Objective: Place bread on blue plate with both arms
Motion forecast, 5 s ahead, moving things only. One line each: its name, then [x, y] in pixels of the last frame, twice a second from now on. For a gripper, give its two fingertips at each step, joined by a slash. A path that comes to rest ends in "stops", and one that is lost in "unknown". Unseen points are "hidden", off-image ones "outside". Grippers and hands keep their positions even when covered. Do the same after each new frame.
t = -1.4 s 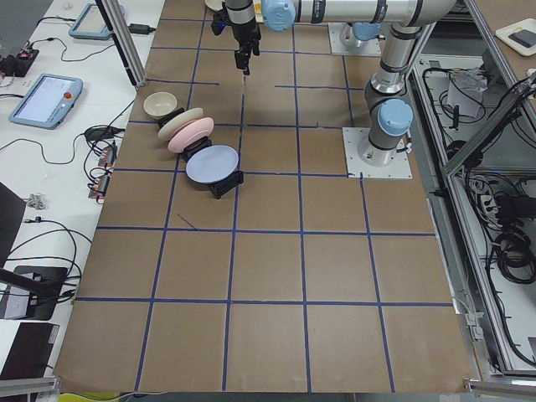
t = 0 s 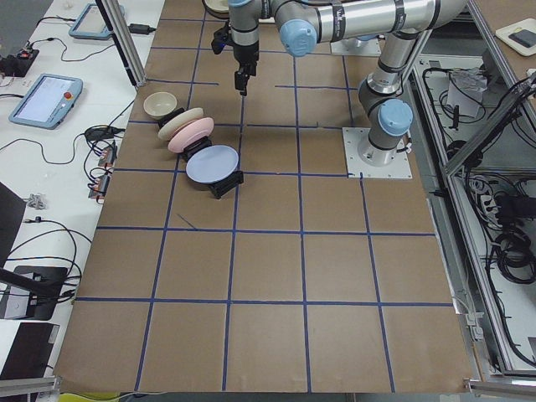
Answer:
blue plate: [212, 164] [212, 164] [212, 164] [212, 164] [212, 164] [212, 164] [217, 156] [226, 139] [234, 112] [241, 85] [249, 67]
robot's left gripper: [241, 110]/[250, 91] [221, 140]/[232, 120] [192, 164]/[204, 143] [184, 184]/[195, 163] [189, 189]/[199, 169] [194, 187]/[197, 178] [195, 177]/[196, 176] [209, 158]/[210, 156] [230, 131]/[230, 129] [243, 95]/[243, 94] [251, 69]/[250, 68]
robot's right gripper: outside outside outside outside [264, 11]/[262, 4] [265, 14]/[263, 7] [265, 12]/[265, 9] [262, 5]/[261, 3] outside outside outside

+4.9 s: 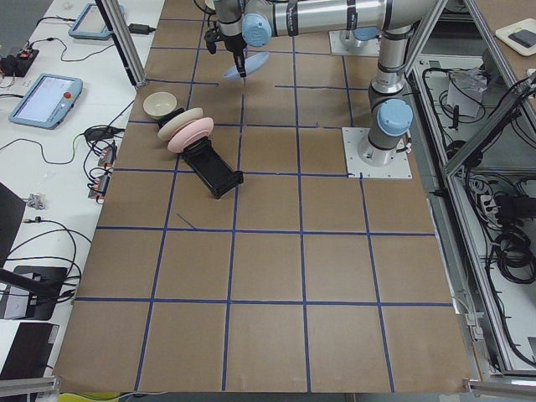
blue plate: [247, 65] [255, 72] [261, 78] [262, 81] stops
yellow bread: hidden hidden hidden hidden [265, 39] [268, 60] [269, 72] [269, 77] [270, 83] stops
robot's left gripper: [246, 74]/[246, 73] [257, 61]/[257, 60] [257, 60]/[254, 50] [239, 67]/[241, 50] [241, 84]/[242, 65] [245, 87]/[247, 67] [254, 84]/[256, 64] [255, 75]/[257, 54] [253, 79]/[256, 58] stops
robot's right gripper: outside [261, 6]/[261, 5] [261, 12]/[260, 10] [261, 27]/[261, 26] [262, 46]/[261, 45] [265, 64]/[264, 62] [267, 77]/[266, 76] [268, 80]/[265, 76] [267, 77]/[259, 65] [252, 48]/[246, 35] [244, 12]/outside

